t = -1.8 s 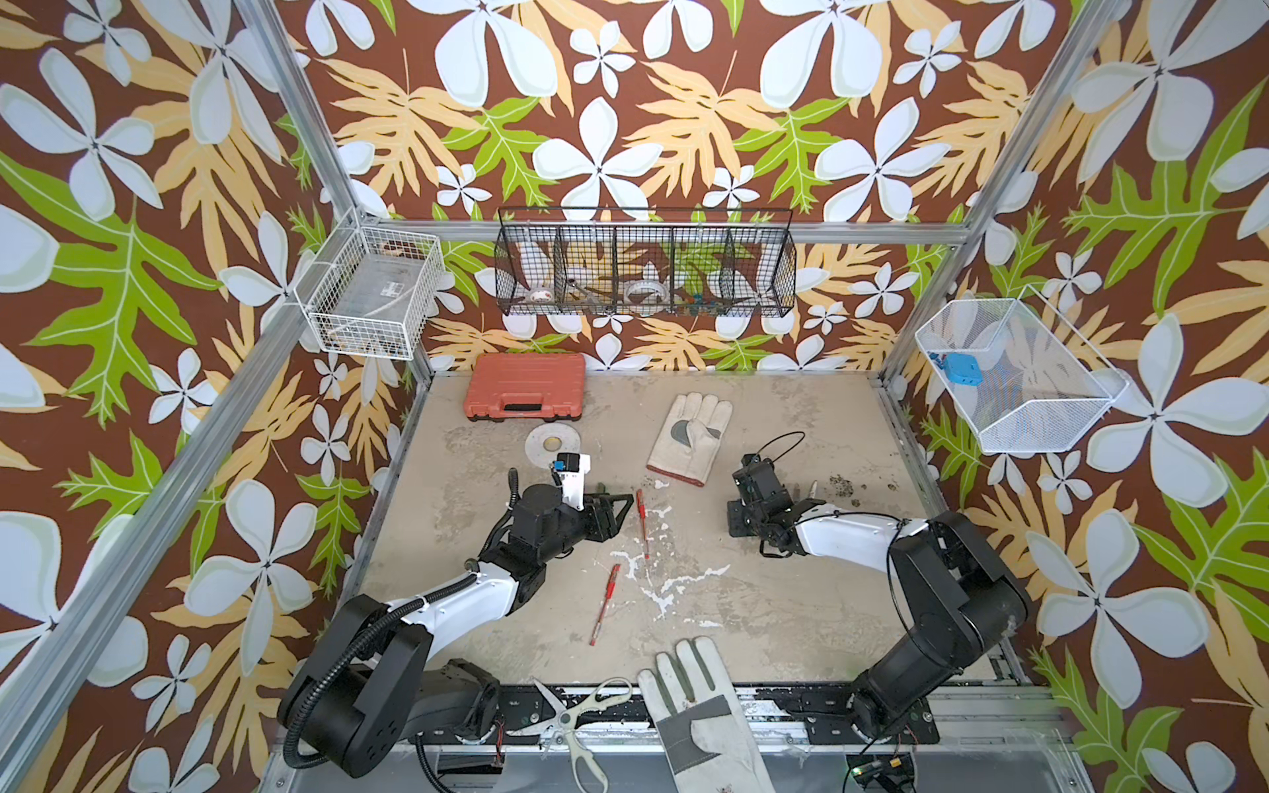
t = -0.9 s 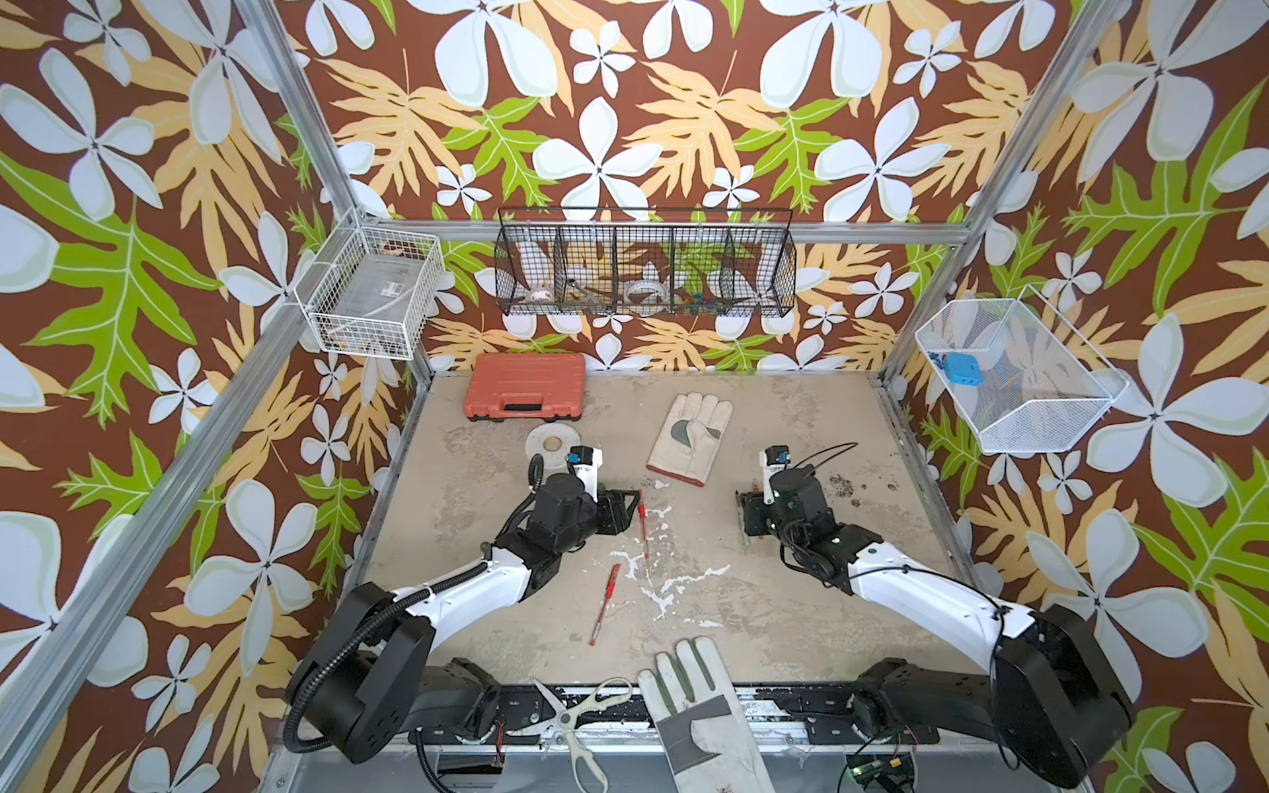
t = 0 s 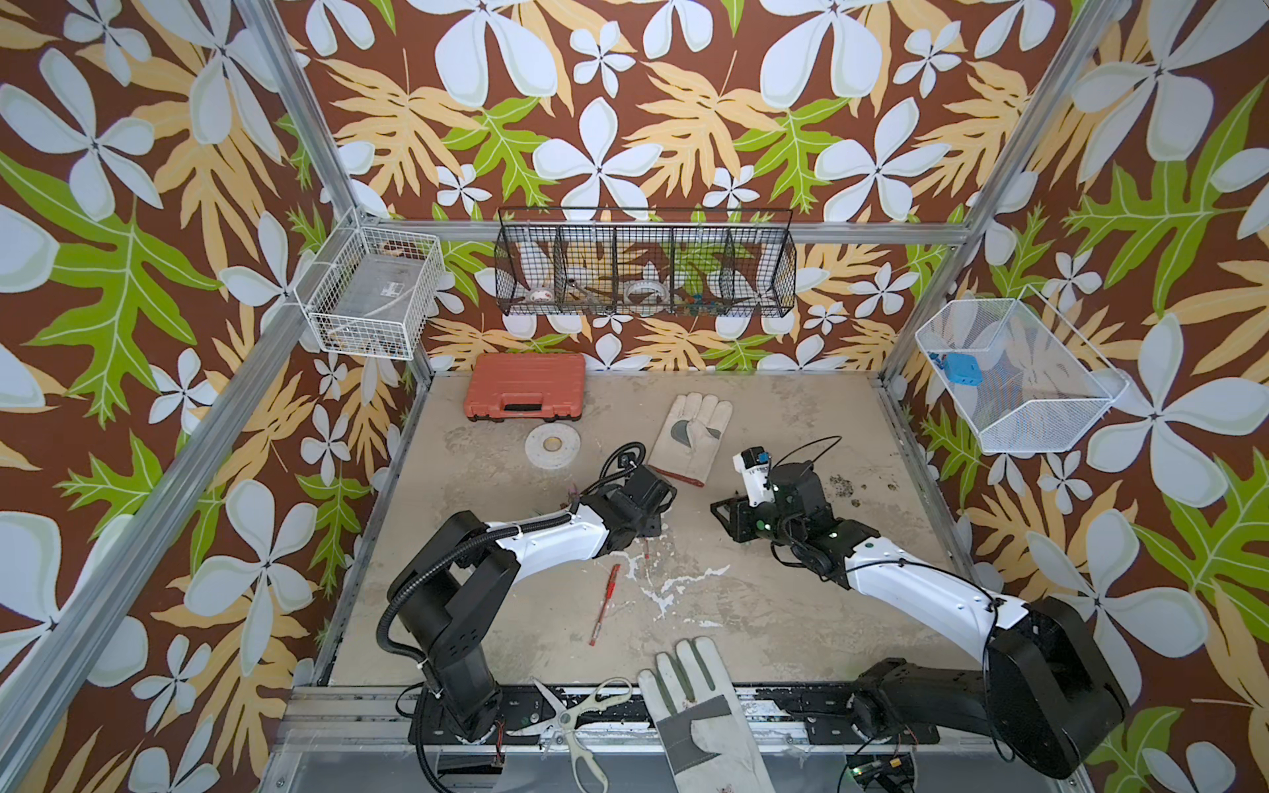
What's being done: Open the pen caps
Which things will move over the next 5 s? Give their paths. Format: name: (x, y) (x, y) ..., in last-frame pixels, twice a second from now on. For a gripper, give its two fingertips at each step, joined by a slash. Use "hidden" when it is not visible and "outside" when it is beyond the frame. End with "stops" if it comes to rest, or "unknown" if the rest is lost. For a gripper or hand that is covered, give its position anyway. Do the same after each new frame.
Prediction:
red pen body: (642, 523) hidden hidden hidden (652, 490) (644, 493) (644, 498) (649, 504) (657, 512) (662, 517) (667, 522)
red pen cap: hidden hidden hidden hidden (656, 462) (648, 465) (648, 470) (653, 476) (663, 483) (669, 488) (674, 492)
robot's left gripper: (631, 515)/(651, 514) (632, 529)/(646, 529) (636, 527)/(641, 527) (637, 537)/(641, 537) (649, 494)/(653, 495) (643, 502)/(646, 503) (640, 505)/(642, 507) (646, 510)/(648, 512) (656, 518)/(657, 520) (662, 524)/(663, 526) (667, 530)/(668, 533)
robot's right gripper: (711, 507)/(723, 505) (715, 506)/(727, 503) (718, 503)/(730, 501) (718, 505)/(730, 503) (713, 504)/(723, 500) (697, 514)/(707, 506) (672, 548)/(677, 530) (672, 548)/(677, 530) (672, 548)/(676, 531) (658, 564)/(660, 549) (659, 563)/(660, 551)

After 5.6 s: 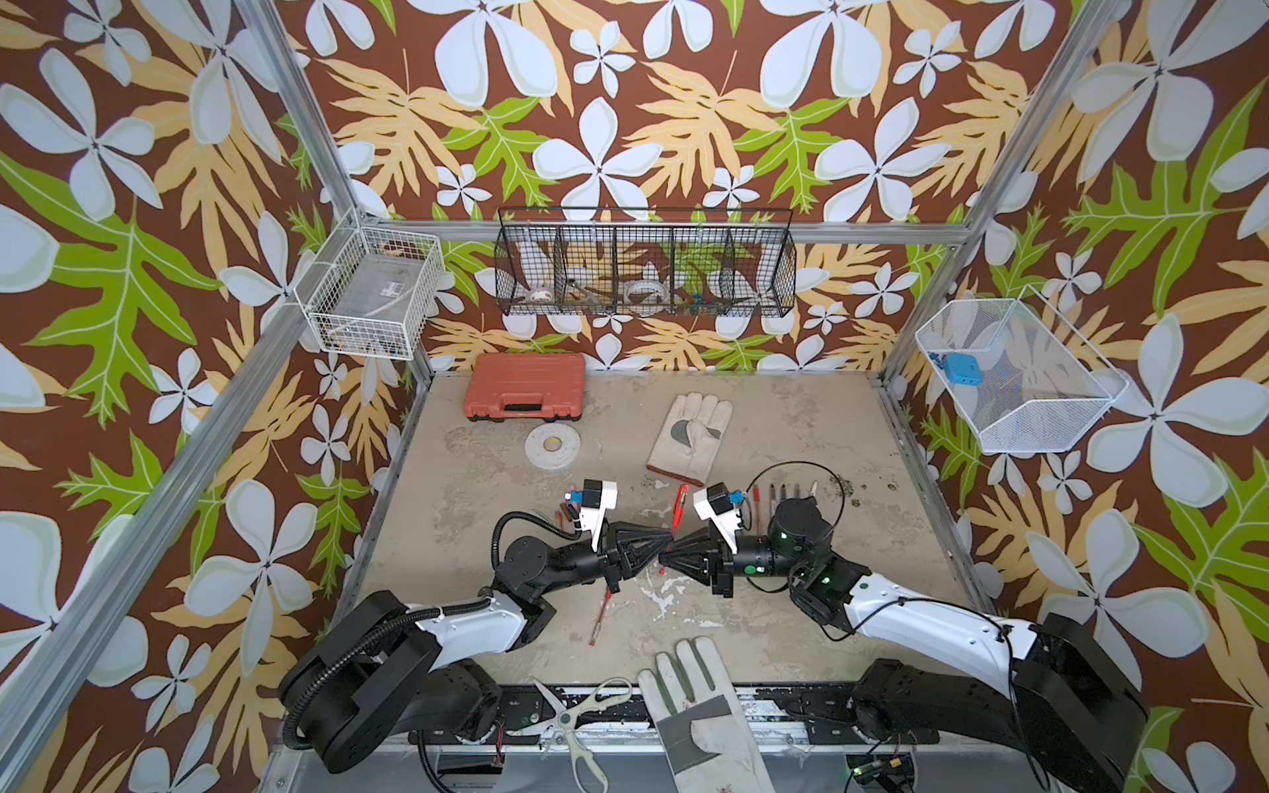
red pen body: (672, 527) (670, 531) (661, 537) (650, 545) (645, 550) stops
red pen cap: (680, 498) (678, 500) (664, 507) (647, 516) (640, 520) (640, 522) (645, 528) (646, 532) (642, 529) (627, 523) (605, 514)
robot's left gripper: (671, 535)/(672, 537) (659, 513)/(667, 537) (633, 497)/(650, 517) (639, 503)/(652, 519) (644, 511)/(645, 512) (643, 514)/(646, 517) (650, 521)/(652, 525) (655, 527)/(657, 531) (652, 526)/(653, 530) (625, 510)/(627, 512) (609, 503)/(612, 504)

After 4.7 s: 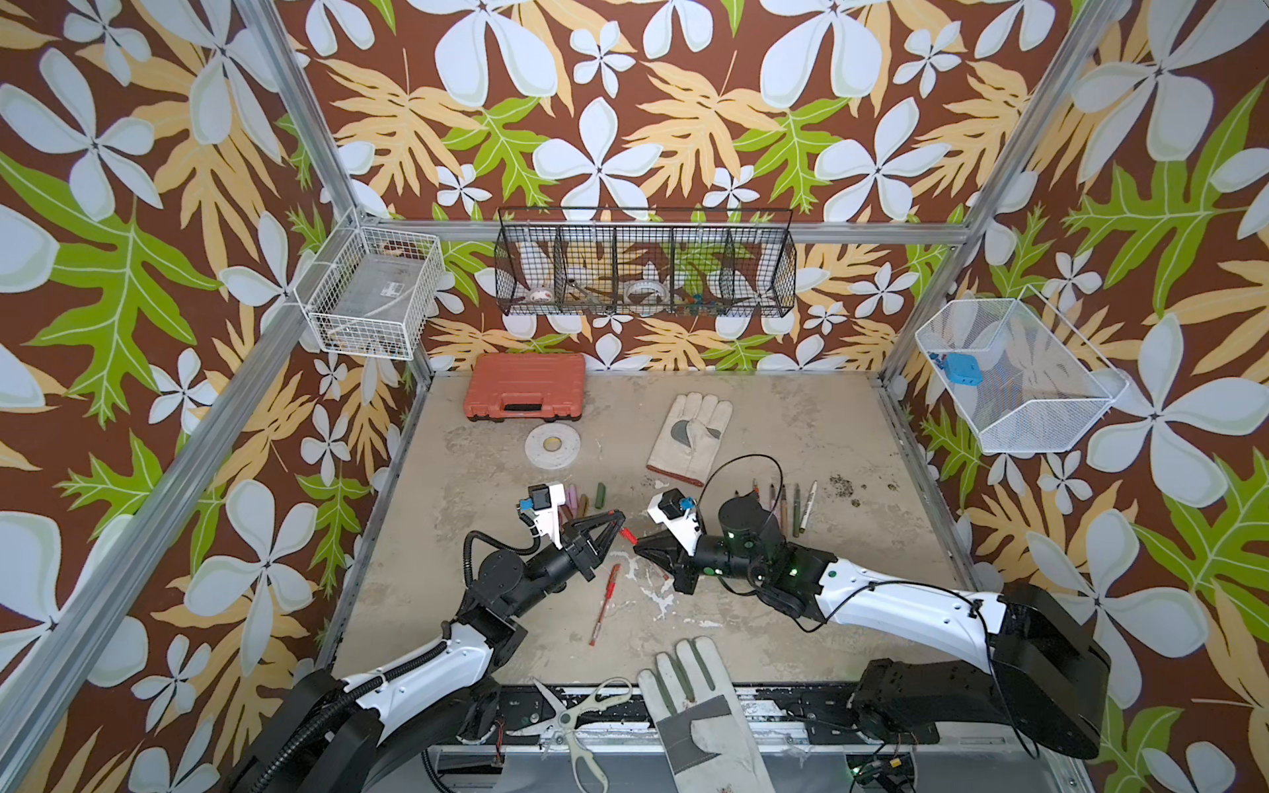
red pen body: (648, 553) (650, 564) (662, 544) (718, 512) (741, 505) (747, 504) (751, 503) (753, 502) (814, 507) (822, 519) (821, 525)
red pen cap: (617, 521) (594, 507) (593, 490) hidden hidden hidden hidden hidden hidden hidden hidden
robot's left gripper: (618, 512)/(620, 513) (601, 499)/(603, 500) (596, 486)/(598, 486) (581, 496)/(585, 494) (580, 518)/(584, 516) (575, 537)/(580, 536) (571, 535)/(578, 532) (562, 529)/(582, 523) (600, 522)/(626, 527) stops
robot's right gripper: (636, 549)/(637, 548) (639, 562)/(640, 561) (648, 550)/(649, 549) (714, 505)/(715, 504) (735, 501)/(736, 501) (743, 500)/(744, 500) (745, 501)/(746, 501) (746, 501)/(747, 501) (804, 505)/(804, 505) (827, 516)/(828, 516) (815, 512)/(826, 519)

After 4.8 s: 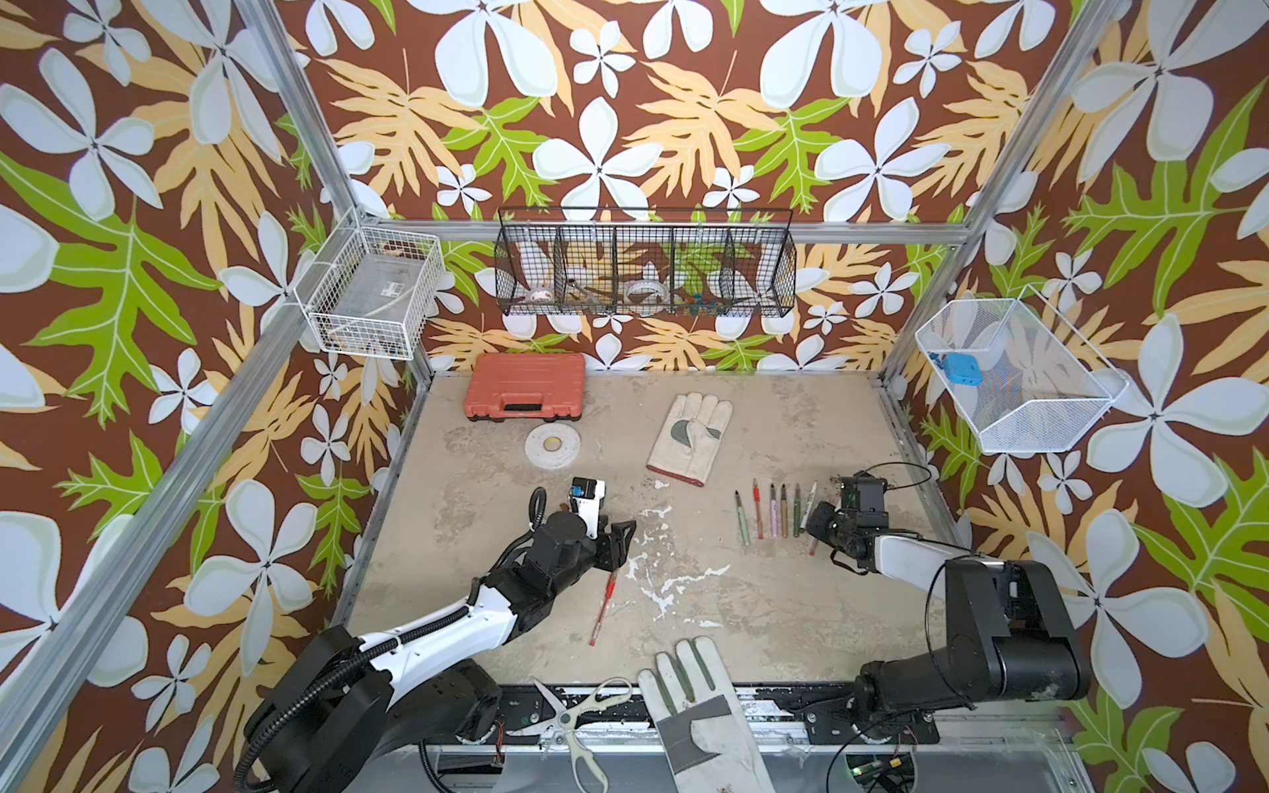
red pen body: (603, 605) (603, 605) (603, 605) (603, 605) (603, 605) (616, 555) (632, 494) (642, 508) (652, 521) (662, 535) (666, 539)
red pen cap: (613, 577) (613, 577) hidden hidden hidden hidden (640, 468) (651, 482) (662, 496) (672, 510) (675, 513)
robot's left gripper: (609, 519)/(635, 525) (596, 516)/(625, 520) (604, 572)/(631, 577) (595, 598)/(618, 602) (601, 600)/(612, 602) (619, 583)/(624, 584) (637, 488)/(641, 488) (653, 499)/(657, 500) (657, 509)/(660, 511) (668, 518)/(669, 520) (675, 527)/(676, 530)
robot's right gripper: (818, 520)/(824, 523) (805, 480)/(819, 486) (749, 491)/(762, 491) (729, 501)/(740, 500) (728, 502)/(739, 501) (726, 503)/(736, 502) (706, 513)/(714, 509) (699, 523)/(704, 515) (689, 533)/(693, 523) (669, 555)/(671, 541) (662, 554)/(663, 544)

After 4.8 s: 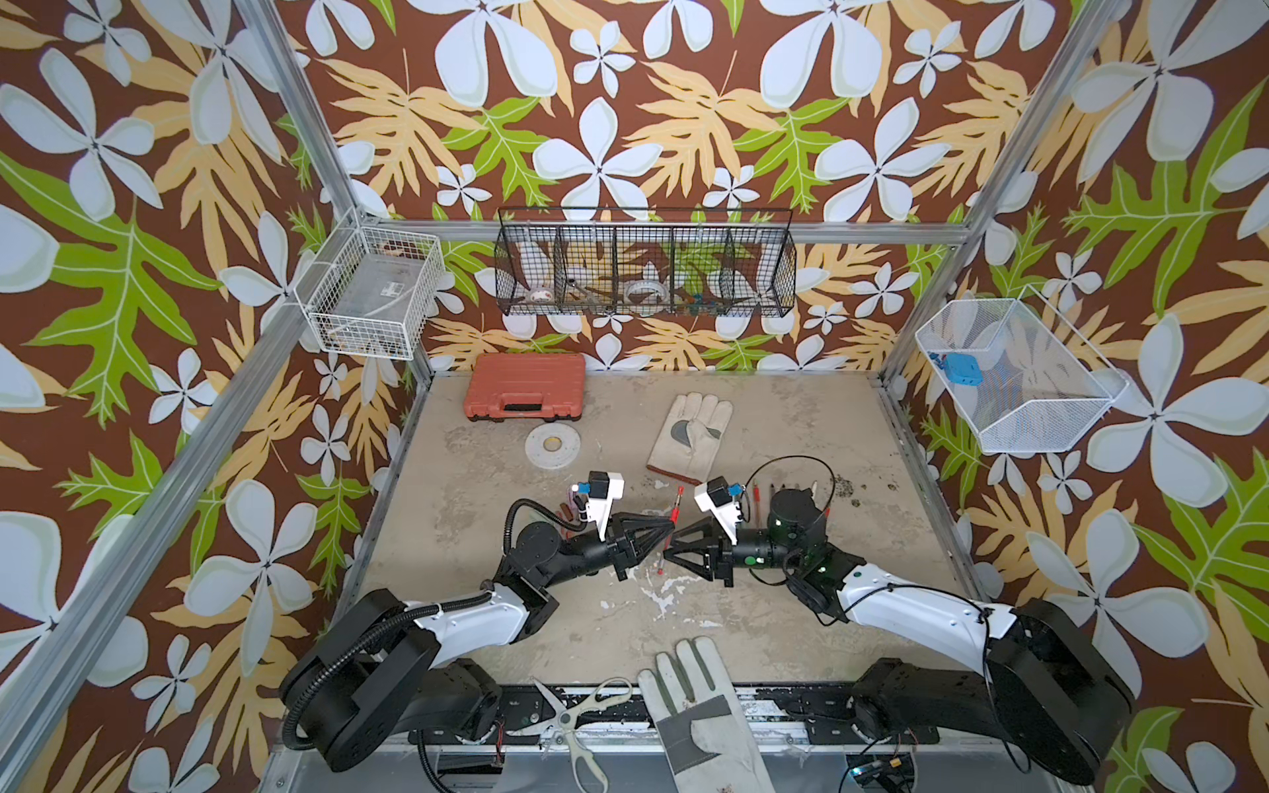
red pen cap: (674, 511) (677, 515) (673, 510) (660, 510) (651, 514) (644, 515) (651, 522) stops
robot's left gripper: (671, 522)/(673, 525) (674, 527)/(676, 530) (649, 501)/(662, 518) (647, 501)/(661, 512) (652, 503)/(658, 509) (646, 502)/(650, 505) (662, 518)/(664, 522) (667, 525)/(669, 529) (667, 527)/(669, 531) (665, 522)/(671, 534) (664, 523)/(665, 524)

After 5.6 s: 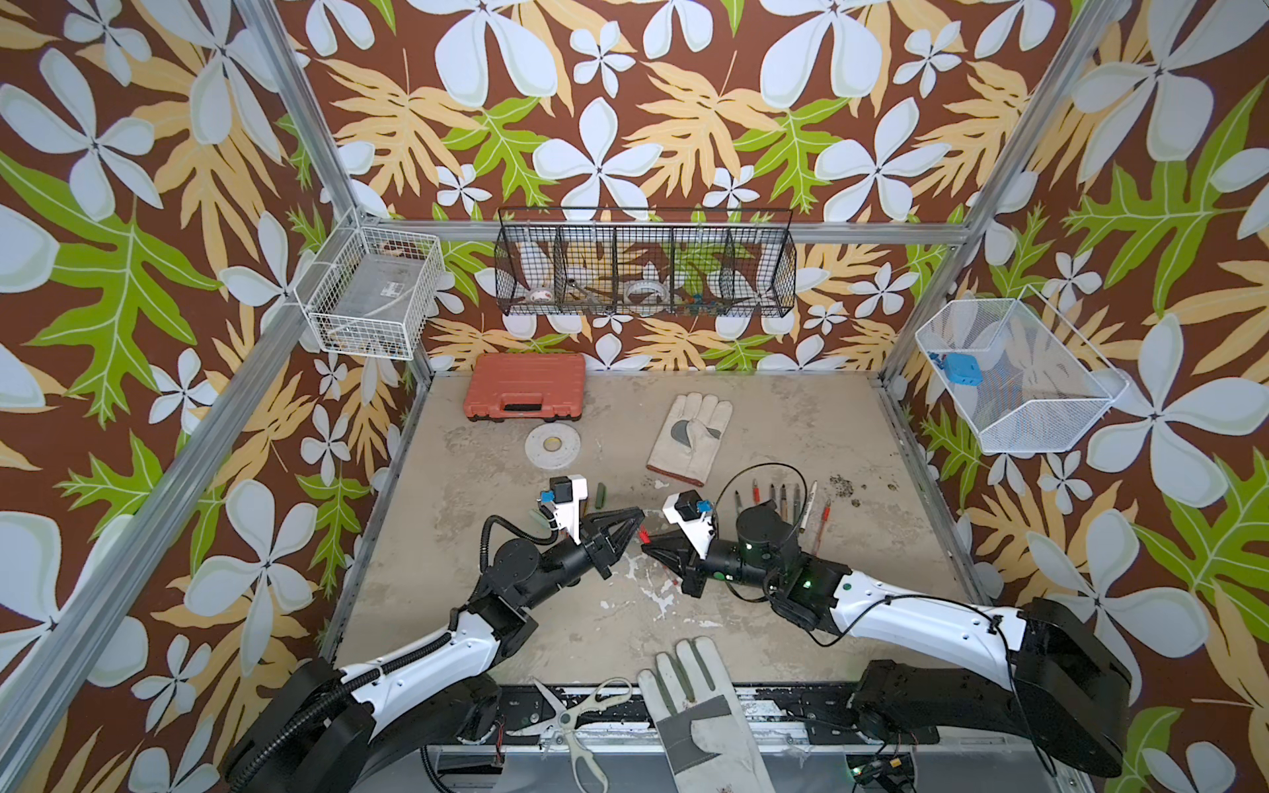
red pen body: (654, 549) (642, 547) (650, 571) (693, 536) (716, 522) (734, 513) (731, 519) (728, 525) stops
red pen cap: (638, 519) (605, 517) (581, 490) hidden hidden hidden hidden hidden (615, 521) stops
robot's left gripper: (637, 509)/(640, 511) (606, 509)/(608, 510) (582, 482)/(585, 483) (598, 478)/(601, 477) (608, 501)/(612, 500) (614, 510)/(618, 510) (607, 513)/(623, 511) (612, 501)/(631, 502) (614, 494)/(633, 496) (611, 493)/(630, 495) (506, 480)/(557, 470)
robot's right gripper: (644, 547)/(645, 546) (630, 546)/(631, 545) (641, 570)/(641, 569) (679, 524)/(680, 524) (728, 507)/(728, 507) (728, 507)/(729, 506) (726, 509)/(727, 509) (722, 519)/(723, 519) (724, 525)/(725, 525) (716, 505)/(731, 502) (789, 456)/(843, 458)

